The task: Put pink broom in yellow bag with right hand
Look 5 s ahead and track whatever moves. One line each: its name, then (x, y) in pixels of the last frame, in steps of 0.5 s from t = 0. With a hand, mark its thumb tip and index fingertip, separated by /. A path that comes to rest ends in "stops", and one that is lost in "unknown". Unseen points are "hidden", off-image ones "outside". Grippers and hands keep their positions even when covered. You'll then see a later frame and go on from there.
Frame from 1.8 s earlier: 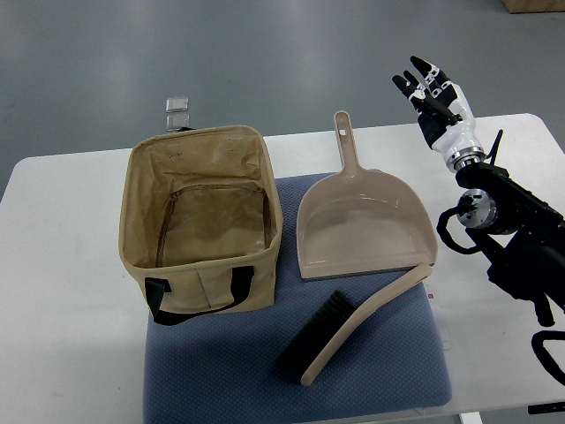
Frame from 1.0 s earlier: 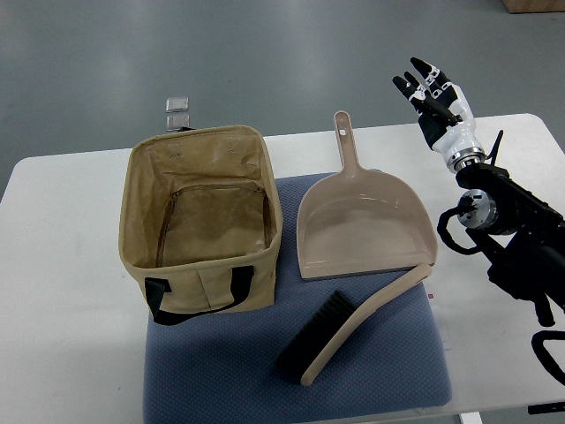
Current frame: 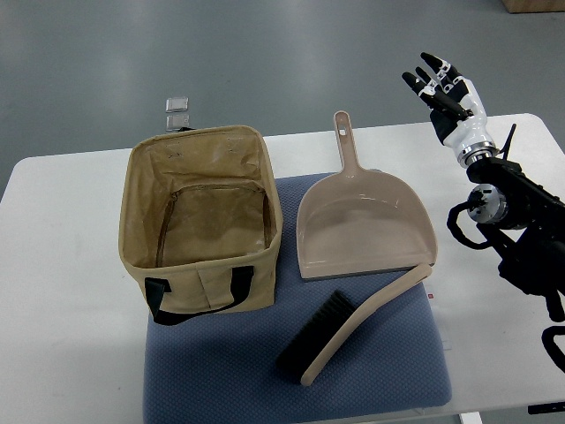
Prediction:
white and black robot hand: (422, 94)/(403, 75) (364, 120)/(360, 86) (355, 192)/(338, 160) (373, 258)/(340, 235) (394, 286)/(358, 268) (395, 299)/(361, 282) (395, 300)/(363, 285) (395, 301)/(364, 288) (391, 298)/(365, 290) (385, 294)/(364, 290) (382, 289)/(364, 287)

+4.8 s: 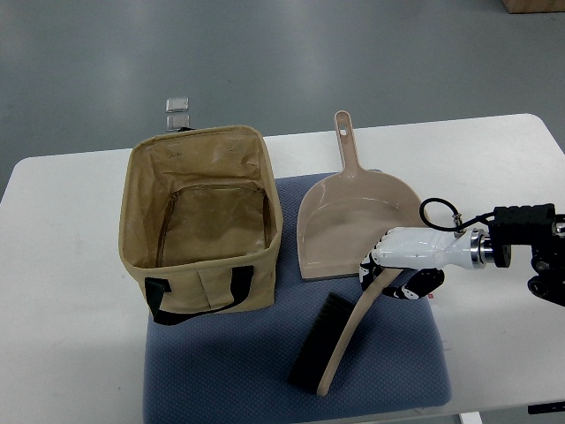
pink broom with black bristles: (342, 327) (343, 322) (343, 318) (353, 280) (349, 216) (324, 110) (261, 94) (205, 152) (199, 196) (208, 221) (208, 221)
white and black robot hand: (382, 291)/(364, 290) (382, 284)/(364, 282) (382, 277)/(365, 274) (397, 245)/(379, 239) (399, 183)/(382, 175) (383, 75)/(364, 65) (317, 56)/(299, 47) (251, 111)/(234, 106) (236, 137)/(217, 128) (251, 130)/(229, 110) (315, 102)/(303, 63)

